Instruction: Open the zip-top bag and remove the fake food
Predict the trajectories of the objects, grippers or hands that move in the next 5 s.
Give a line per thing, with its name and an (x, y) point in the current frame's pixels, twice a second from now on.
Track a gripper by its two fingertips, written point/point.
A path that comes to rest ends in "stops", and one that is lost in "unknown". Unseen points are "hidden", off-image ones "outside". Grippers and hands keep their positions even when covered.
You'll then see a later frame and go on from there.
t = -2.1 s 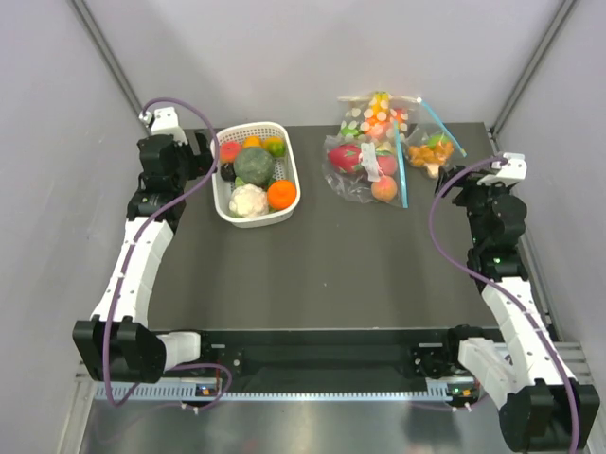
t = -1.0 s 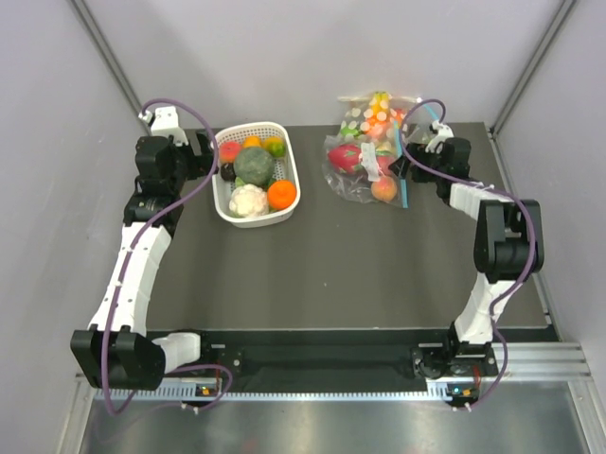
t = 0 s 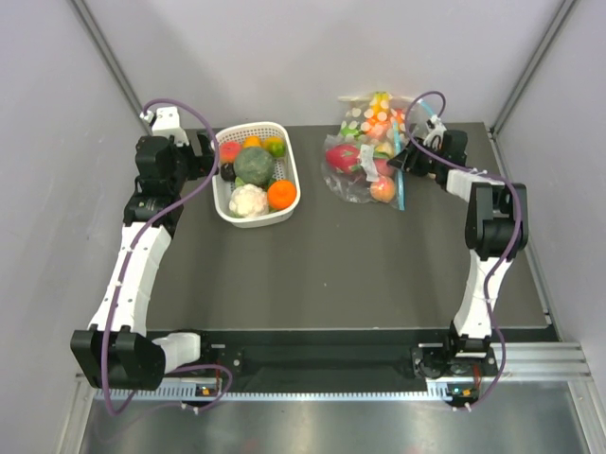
clear zip-top bag with blue zipper: (365, 169) (367, 175) (388, 190) (381, 230) (378, 253) (376, 251) (397, 240) (400, 235) (399, 236) (395, 239) (388, 245)
pink fake peach: (382, 166) (379, 173) (384, 187) (377, 226) (373, 242) (375, 239) (406, 231) (411, 221) (412, 219) (408, 221) (396, 226)
red fake dragon fruit: (346, 157) (352, 165) (385, 195) (373, 242) (360, 268) (355, 265) (380, 252) (391, 240) (390, 241) (386, 246) (378, 253)
orange fake peach: (383, 189) (381, 194) (390, 202) (394, 240) (403, 252) (405, 249) (424, 250) (427, 242) (423, 243) (418, 244) (410, 247)
robot's left gripper: (176, 156)/(212, 152) (184, 155)/(215, 153) (272, 163)/(301, 176) (311, 161)/(338, 175) (328, 171)/(335, 187) (344, 190)/(342, 211) (352, 203)/(349, 225) (368, 203)/(383, 219) (372, 229)/(378, 232) (360, 255)/(360, 255) (344, 239)/(358, 252)
robot's right gripper: (388, 163)/(396, 166) (391, 171)/(391, 171) (380, 168)/(380, 168) (377, 206)/(377, 206) (371, 222)/(371, 222) (371, 218)/(371, 218) (372, 213)/(372, 213) (379, 204)/(390, 199) (398, 197)/(417, 194) (395, 187)/(413, 187) (391, 190)/(409, 190)

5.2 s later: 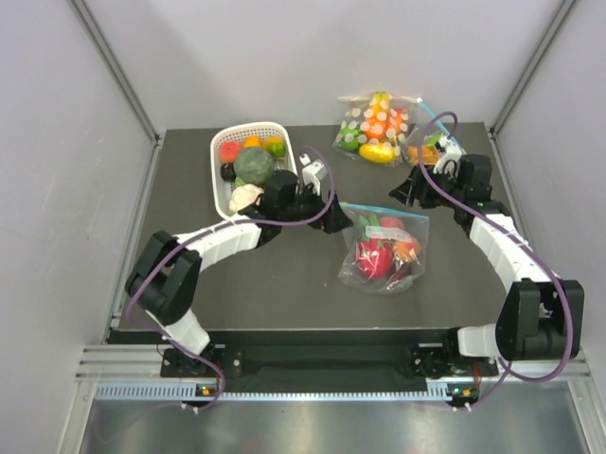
clear zip-top bag with blue zipper: (384, 248) (384, 248) (384, 248) (384, 248) (385, 248) (388, 248) (381, 248) (366, 251) (361, 259) (359, 265) (360, 265)
pink fake peach: (391, 229) (391, 229) (391, 229) (391, 229) (391, 229) (394, 228) (390, 228) (380, 231) (377, 239) (377, 245) (378, 246)
red fake dragon fruit: (374, 256) (374, 256) (374, 256) (374, 256) (374, 256) (375, 259) (366, 263) (352, 266) (347, 272) stops
orange fake peach: (406, 249) (406, 249) (406, 249) (406, 249) (406, 249) (408, 251) (402, 249) (390, 246) (385, 251) (383, 255) (386, 257)
robot's left gripper: (336, 215)/(354, 224) (336, 215)/(354, 216) (352, 217)/(354, 216) (336, 211)/(348, 210) (338, 222)/(351, 220) (358, 213)/(358, 213) (367, 217)/(367, 217) (359, 231)/(359, 231) (355, 240)/(355, 240) stops
robot's right gripper: (391, 193)/(408, 192) (391, 191)/(408, 190) (390, 191)/(408, 190) (390, 191)/(408, 190) (390, 191)/(407, 190) (390, 192)/(407, 190) (383, 195)/(398, 186) (373, 204)/(378, 186) (359, 219)/(357, 202) (354, 225)/(351, 213) (354, 226)/(352, 222)

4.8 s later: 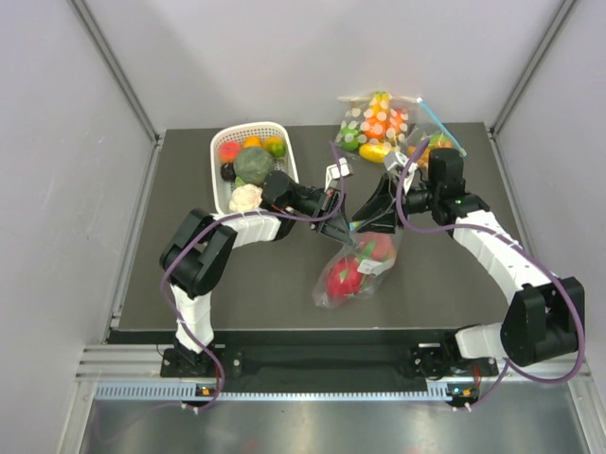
clear zip-top bag with blue zipper: (359, 266) (362, 263) (365, 258) (366, 254) (367, 250) (367, 250) (367, 253) (366, 254) (366, 254) (359, 247) (350, 237)
pink fake peach: (377, 246) (379, 248) (379, 252) (379, 248) (379, 244) (379, 244) (381, 246) (382, 247) (383, 248) (372, 242) (357, 234)
red fake dragon fruit: (345, 277) (344, 273) (343, 266) (344, 263) (345, 259) (344, 259) (344, 260) (343, 260) (343, 260) (337, 254) (330, 245)
orange fake peach: (383, 255) (389, 261) (392, 269) (392, 266) (392, 263) (392, 263) (392, 264) (392, 264) (393, 265) (384, 260) (372, 253)
robot's left gripper: (355, 244)/(355, 244) (353, 239)/(353, 239) (339, 202)/(340, 210) (311, 203)/(329, 227) (330, 195)/(345, 221) (349, 203)/(354, 213) (355, 221)/(355, 221) (357, 224)/(357, 224) (358, 226)/(358, 226) (354, 219)/(354, 219) (329, 204)/(329, 204)
robot's right gripper: (355, 229)/(352, 220) (354, 227)/(354, 227) (356, 221)/(356, 221) (355, 210)/(355, 210) (354, 210)/(354, 210) (354, 210)/(354, 210) (354, 216)/(355, 203) (353, 219)/(353, 208) (351, 220)/(351, 218) (351, 215)/(351, 214) (353, 210)/(353, 209)

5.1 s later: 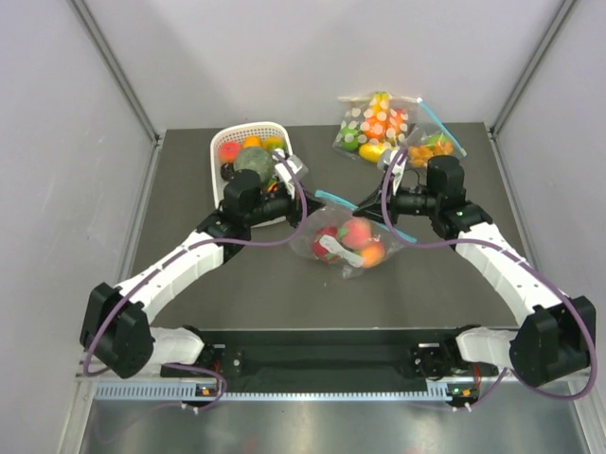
clear zip-top bag with blue zipper: (348, 236) (335, 224) (325, 223) (327, 234) (326, 257) (328, 257) (329, 258) (331, 256) (332, 253) (333, 252) (345, 238)
pink fake peach: (355, 233) (339, 217) (326, 214) (331, 229) (328, 259) (329, 260) (329, 260) (331, 255) (332, 251) (333, 249) (345, 233)
red fake dragon fruit: (329, 244) (325, 238) (317, 238) (314, 242) (312, 255) (312, 254) (313, 255) (314, 254) (316, 253) (318, 253) (321, 244)
orange fake peach: (370, 253) (362, 232) (352, 227) (352, 239) (344, 274) (345, 275) (345, 276) (346, 275) (347, 273) (347, 272) (351, 262)
robot's left gripper: (323, 202)/(323, 202) (288, 198)/(288, 198) (275, 196)/(275, 196) (290, 219)/(290, 219) (296, 225)/(296, 225) (299, 224)/(299, 224) (300, 225)/(300, 225) (300, 221)/(307, 229) (286, 207)/(304, 215) (308, 234)/(320, 236) (332, 216)/(332, 216)
robot's right gripper: (354, 210)/(354, 209) (367, 200)/(367, 199) (371, 197)/(371, 196) (368, 196)/(379, 177) (339, 217)/(344, 197) (336, 246)/(343, 228) (336, 254)/(343, 239) (332, 237)/(332, 237) (333, 228)/(333, 228) (334, 226)/(334, 226) (360, 203)/(360, 203)

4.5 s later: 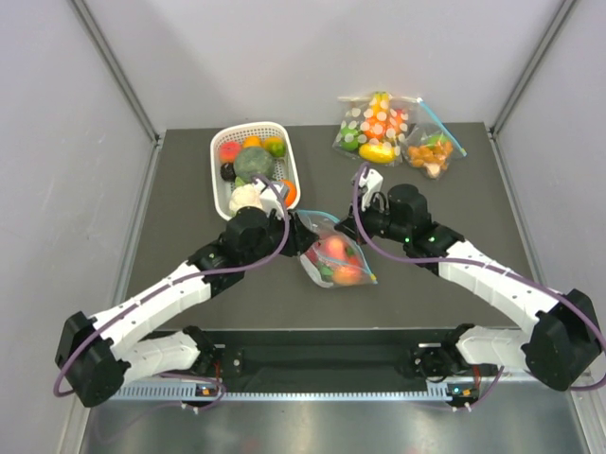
clear zip-top bag with blue zipper: (333, 252) (346, 237) (350, 238) (354, 238) stops
pink fake peach: (333, 249) (346, 232) (342, 233) (340, 235) (343, 236) (347, 235) (351, 234) (345, 235) (346, 227) (328, 220) (278, 193)
red fake dragon fruit: (318, 253) (321, 243) (344, 239) (359, 237) stops
orange fake peach: (347, 271) (351, 261) (361, 258) (367, 256) stops
robot's left gripper: (310, 234)/(318, 236) (334, 213)/(334, 213) (329, 210)/(329, 210) (312, 215)/(327, 224) (343, 221)/(359, 236) (337, 213)/(356, 229) (340, 221)/(350, 230) (344, 226)/(344, 226) (348, 214)/(348, 214) (334, 209)/(334, 209) (260, 163)/(260, 163)
robot's right gripper: (335, 226)/(335, 226) (363, 201)/(363, 201) (372, 204)/(372, 204) (365, 214)/(365, 214) (361, 215)/(361, 215) stops

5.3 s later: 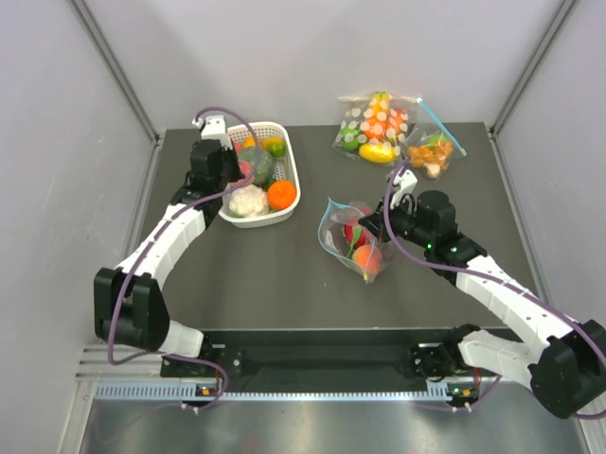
pink fake peach: (240, 173) (232, 182) (230, 182) stops
red fake dragon fruit: (357, 234) (357, 234) (356, 234) (356, 235) (356, 235) (356, 235) (357, 237) (357, 238) (357, 238) (351, 239) (344, 242)
robot's left gripper: (235, 161)/(235, 161) (223, 164)/(223, 164) (219, 173)/(235, 172) (227, 152)/(260, 155) (302, 192)/(320, 204) (353, 227)/(365, 240) (353, 230)/(368, 243) (339, 228)/(360, 242) (349, 240)/(350, 240) (349, 239)/(349, 239) (343, 239)/(343, 239)
robot's right gripper: (360, 219)/(360, 219) (360, 220)/(360, 220) (359, 220)/(359, 220) (359, 221)/(359, 221) (360, 221)/(360, 221) (360, 220)/(360, 220) (363, 222)/(363, 222) (365, 222)/(365, 222) (368, 226)/(368, 226) stops

